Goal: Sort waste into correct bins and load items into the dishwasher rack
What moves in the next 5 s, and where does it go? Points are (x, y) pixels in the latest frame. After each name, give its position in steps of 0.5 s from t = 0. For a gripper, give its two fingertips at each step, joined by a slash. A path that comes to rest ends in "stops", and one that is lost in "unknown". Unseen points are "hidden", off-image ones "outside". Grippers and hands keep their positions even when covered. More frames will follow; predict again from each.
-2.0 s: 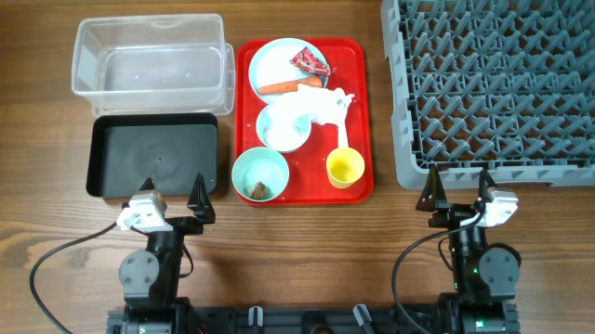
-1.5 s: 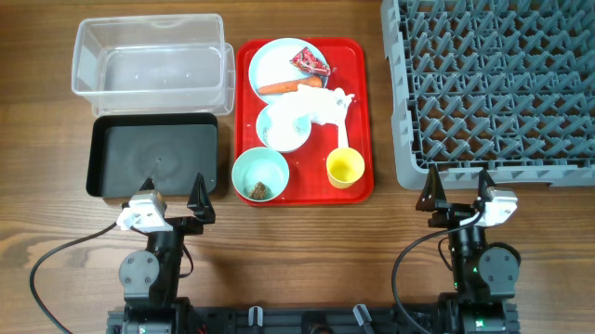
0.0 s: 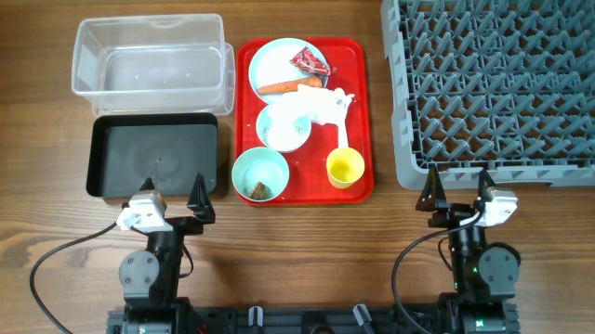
robot's left gripper: (152, 179)/(198, 175) (152, 179)/(198, 175) (152, 179)/(198, 175) (157, 176)/(204, 174) (164, 161)/(214, 176) (166, 165)/(216, 195) (223, 102)/(255, 148) (266, 100)/(268, 127) (255, 111)/(297, 116) (233, 116)/(281, 124) (254, 111)/(300, 114)
robot's right gripper: (433, 167)/(481, 171) (433, 167)/(481, 171) (434, 167)/(480, 171) (439, 163)/(481, 169) (433, 165)/(478, 157) (425, 183)/(477, 156) (380, 143)/(419, 89) (368, 144)/(369, 96) (337, 104)/(370, 90) (355, 121)/(397, 109) (350, 120)/(391, 115)

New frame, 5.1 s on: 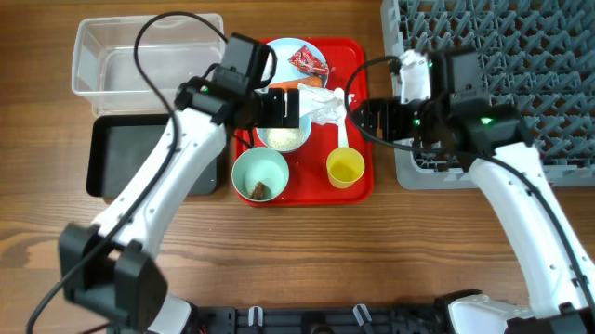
large crumpled white napkin: (300, 103) (303, 103) (314, 104) (314, 101) (238, 60) hidden hidden (152, 74) stops
robot's left gripper: (252, 109)/(297, 110) (270, 80)/(311, 80) (304, 96)/(318, 98) (311, 95)/(311, 95) (223, 37)/(223, 37) (128, 53)/(155, 39) (218, 49)/(262, 47) (314, 83)/(348, 105) (319, 96)/(346, 114) (323, 103)/(341, 115) (335, 106)/(335, 106)
robot's right gripper: (355, 114)/(398, 109) (387, 77)/(440, 73) (389, 76)/(443, 73) (389, 76)/(443, 73) (389, 76)/(443, 73) (389, 76)/(443, 73) (389, 77)/(443, 76) (414, 84)/(471, 93) (416, 85)/(473, 94) (419, 88)/(475, 97) (420, 88)/(477, 97)

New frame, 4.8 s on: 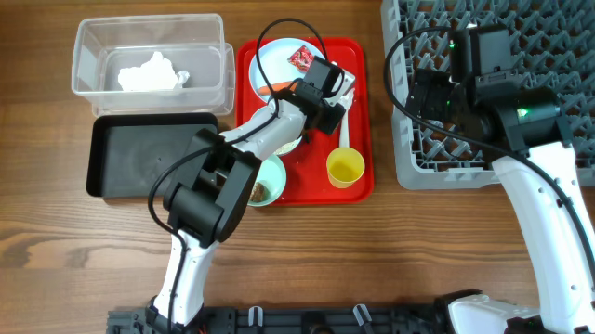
small crumpled white napkin: (337, 105) (342, 96) (302, 37) (240, 58) (200, 68) stops
green bowl: (258, 177) (258, 177) (258, 177) (258, 177) (258, 177) (258, 177) (257, 177) (257, 175) (218, 156) (196, 142) (187, 135)
brown food scrap: (258, 193) (258, 193) (258, 193) (258, 193) (258, 193) (258, 193) (258, 193) (259, 189) (222, 168) (193, 154) hidden
robot's left gripper: (328, 107)/(337, 114) (341, 98)/(341, 98) (260, 45)/(260, 45) (167, 58)/(209, 45) (243, 96)/(278, 95) (270, 166)/(292, 167) (284, 183)/(292, 183) (285, 182)/(286, 182) (241, 145)/(242, 145) (207, 138)/(207, 138) (187, 133)/(187, 133)

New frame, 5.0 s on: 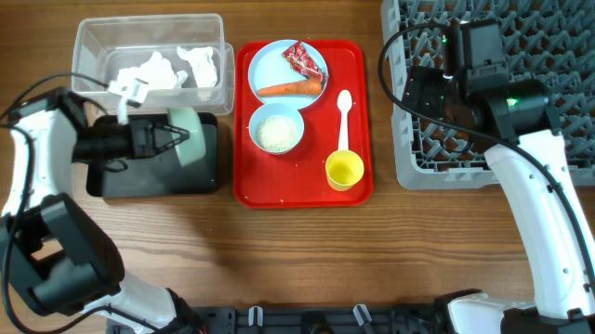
green bowl: (187, 135) (176, 133) (179, 132) (187, 114) (230, 127) (258, 160) (264, 176) stops
robot's left gripper: (187, 133)/(187, 133) (174, 129)/(174, 129) (174, 124)/(174, 124) (166, 108)/(166, 108) (264, 109)/(264, 109) (293, 164)/(293, 165) (282, 175)/(297, 179) (295, 107)/(330, 117) (293, 126)/(311, 131) (300, 130)/(307, 132) (302, 127)/(302, 127)

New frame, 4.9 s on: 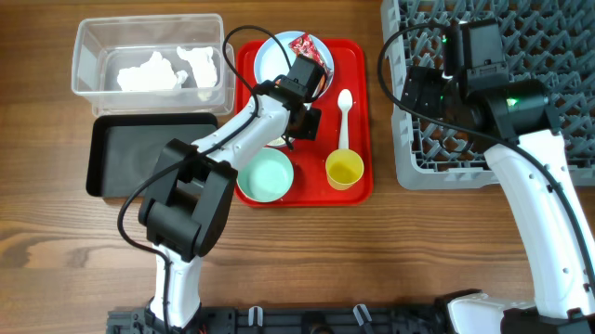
light blue bowl: (274, 122) (239, 125) (203, 127) (179, 144) (162, 144) (155, 133) (158, 124) (173, 118) (188, 112) (206, 109) (234, 113)
white rice: (274, 130) (237, 130) (200, 131) (168, 154) (153, 168) (150, 169) (153, 166) stops
robot's left gripper: (302, 127)/(302, 127) (303, 121)/(303, 121) (238, 107)/(238, 107) (189, 129)/(189, 129) (164, 127)/(164, 127) (153, 115)/(153, 115) (149, 109)/(149, 109) (150, 110)/(150, 110) (154, 127)/(154, 127) (234, 91)/(234, 91) (296, 116)/(296, 116)

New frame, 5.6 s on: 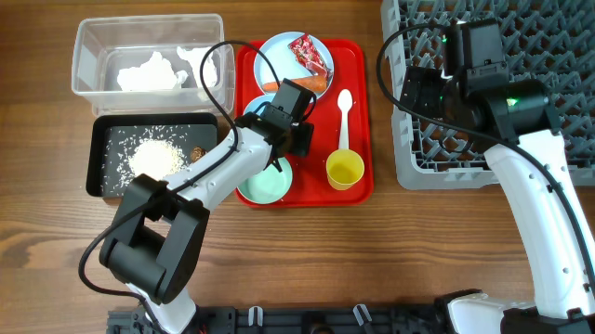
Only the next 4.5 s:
robot's left gripper: (279, 129)/(305, 136) (280, 20)/(324, 34) (279, 59)/(313, 76) (294, 95)/(329, 110) (303, 67)/(338, 83) (295, 64)/(326, 79) (298, 62)/(323, 71) (279, 53)/(305, 58) (288, 58)/(288, 58) (275, 24)/(275, 24)
robot's right gripper: (412, 86)/(468, 93) (412, 86)/(467, 93) (406, 81)/(461, 88) (400, 78)/(453, 85) (393, 83)/(445, 89) (394, 89)/(446, 95) stops

